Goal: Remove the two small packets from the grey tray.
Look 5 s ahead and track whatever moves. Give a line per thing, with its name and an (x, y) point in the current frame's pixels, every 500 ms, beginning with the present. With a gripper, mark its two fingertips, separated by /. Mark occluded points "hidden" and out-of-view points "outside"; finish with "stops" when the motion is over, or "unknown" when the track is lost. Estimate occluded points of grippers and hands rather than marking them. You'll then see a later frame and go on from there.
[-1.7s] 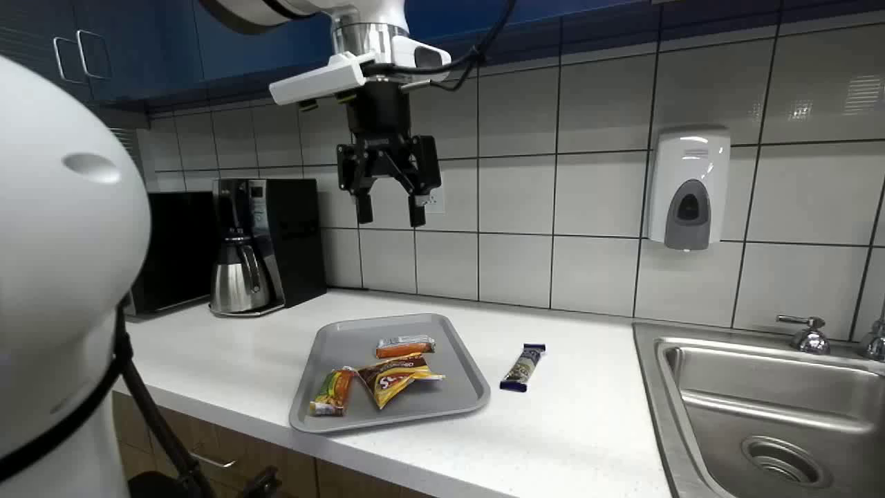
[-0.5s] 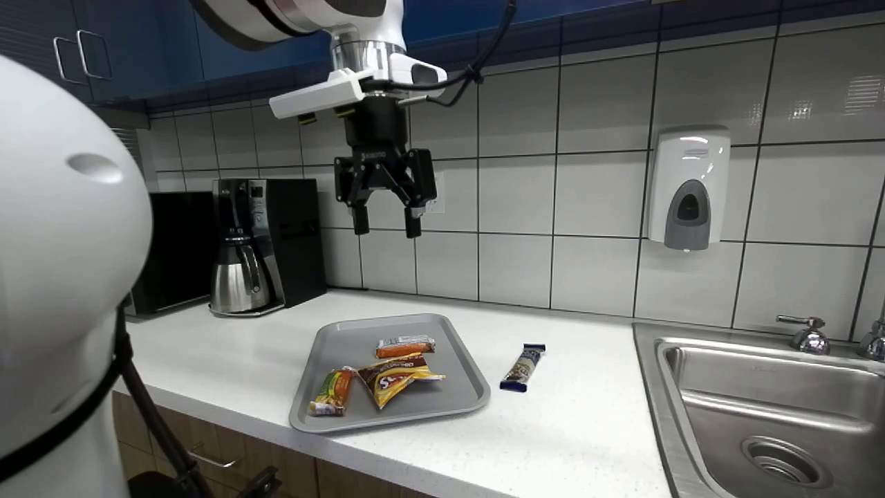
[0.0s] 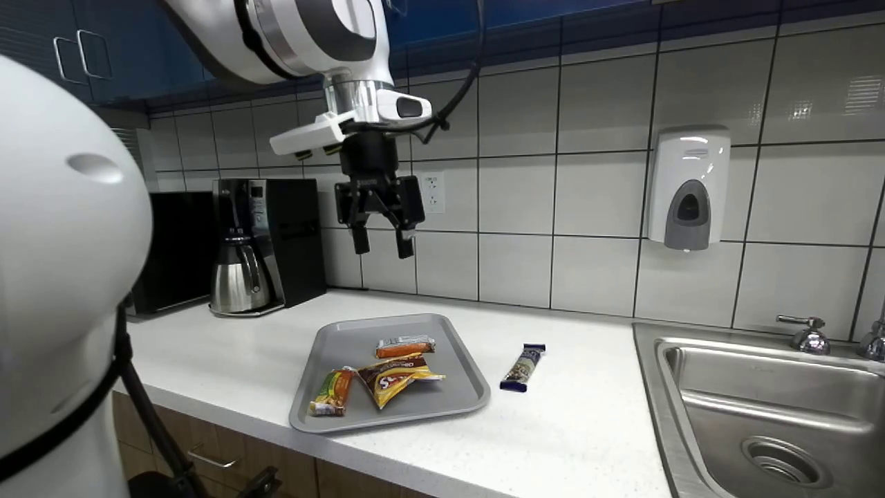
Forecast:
gripper: (407, 256)/(364, 253) (406, 277)/(371, 272) (411, 297)/(381, 290) (415, 304)/(389, 296) (410, 308)/(388, 300) (408, 317)/(390, 309) (405, 333)/(389, 325) (409, 344)/(395, 335) (407, 347)/(396, 337) (405, 351)/(398, 344) (404, 349)/(400, 344)

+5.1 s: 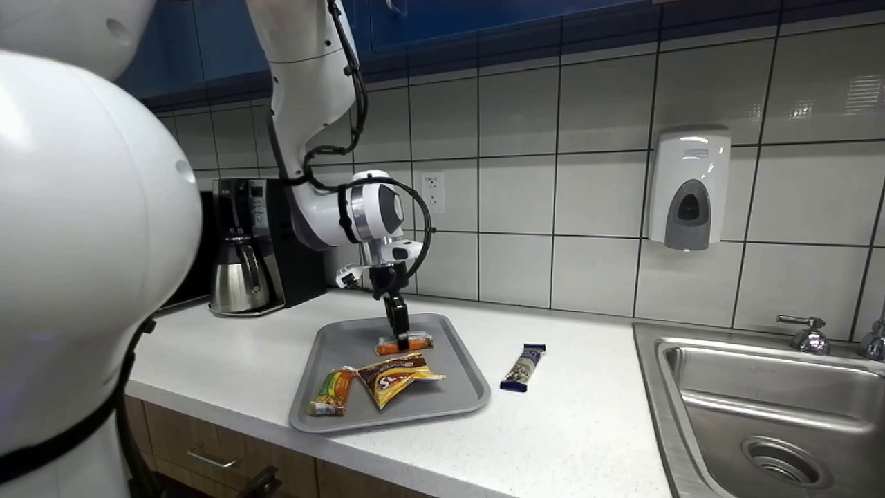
orange and white snack bar: (404, 343) (409, 333) (429, 321) (449, 310) (477, 313) (490, 312) (492, 313) (490, 323) (489, 334) stops
gripper: (405, 349)/(400, 344) (410, 337)/(405, 331) (421, 316)/(416, 311) (452, 316)/(445, 311) (483, 318)/(472, 315) (502, 315)/(488, 312) (498, 319)/(484, 316) (496, 326)/(482, 323) (497, 339)/(483, 336) (504, 333)/(476, 327) (505, 317)/(473, 311)

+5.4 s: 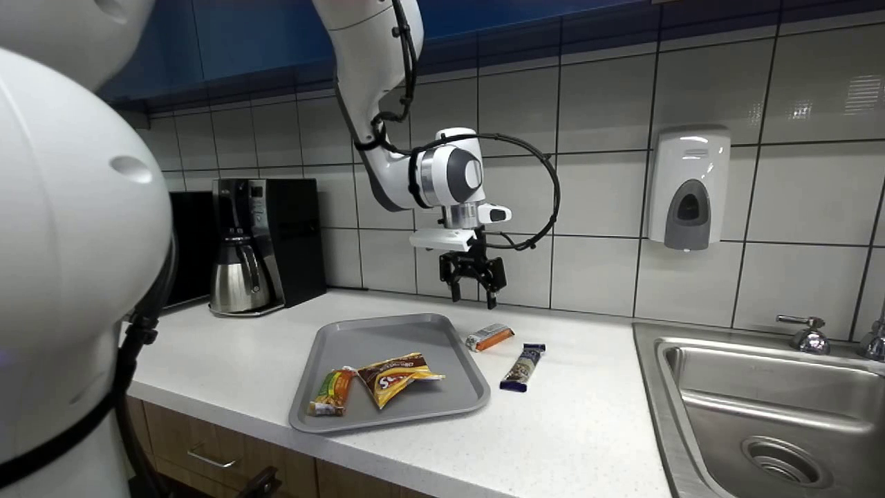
gripper: (492, 307)/(458, 302) (466, 300)/(428, 293) (446, 292)/(406, 285) (422, 292)/(378, 286) (399, 301)/(353, 297) (388, 318)/(339, 315) (385, 328)/(335, 329) (373, 336)/(323, 337) (363, 349)/(312, 349) (357, 367)/(305, 366) (354, 379)/(302, 377)

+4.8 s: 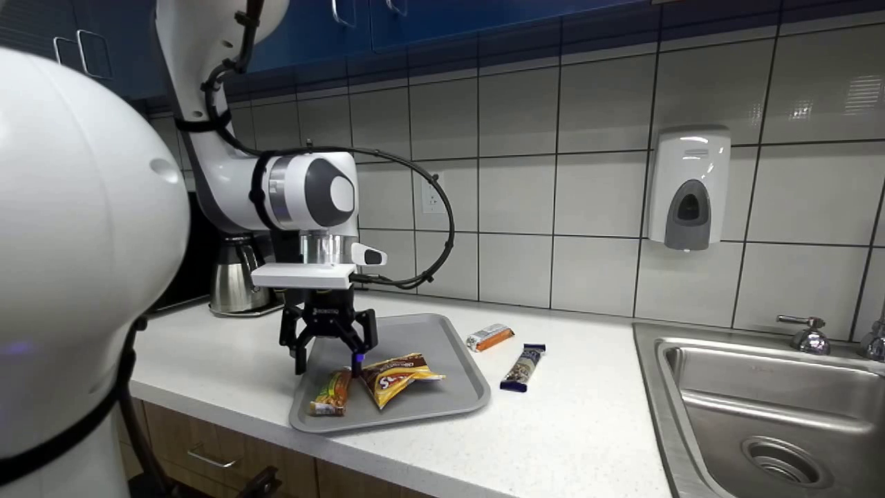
green and orange snack bar: (332, 391) (332, 391) (332, 391) (332, 392) (328, 393) (331, 381) (335, 370) (333, 355) (320, 338) (300, 327) (280, 326)
gripper: (355, 375)/(303, 373) (352, 386)/(300, 383) (353, 391)/(301, 387) (355, 389)/(306, 385) (349, 392)/(318, 389) (347, 389)/(325, 387) (353, 373)/(332, 371) (354, 354)/(333, 353) (342, 336)/(321, 336) (317, 324)/(297, 324) (297, 322)/(277, 324)

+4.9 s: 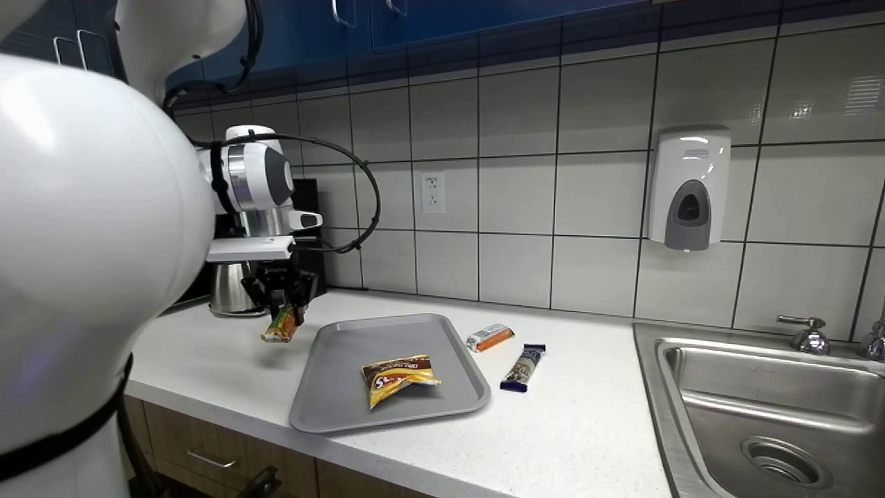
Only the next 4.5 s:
green and orange snack bar: (282, 325) (268, 330) (261, 342) (260, 352) stops
gripper: (300, 322)/(279, 323) (285, 329)/(264, 330) (278, 341)/(258, 342) (277, 350)/(256, 351) (289, 342)/(246, 345) (297, 332)/(254, 334) (309, 314)/(267, 316) (322, 299)/(280, 301) (335, 291)/(293, 293) (345, 287)/(301, 289)

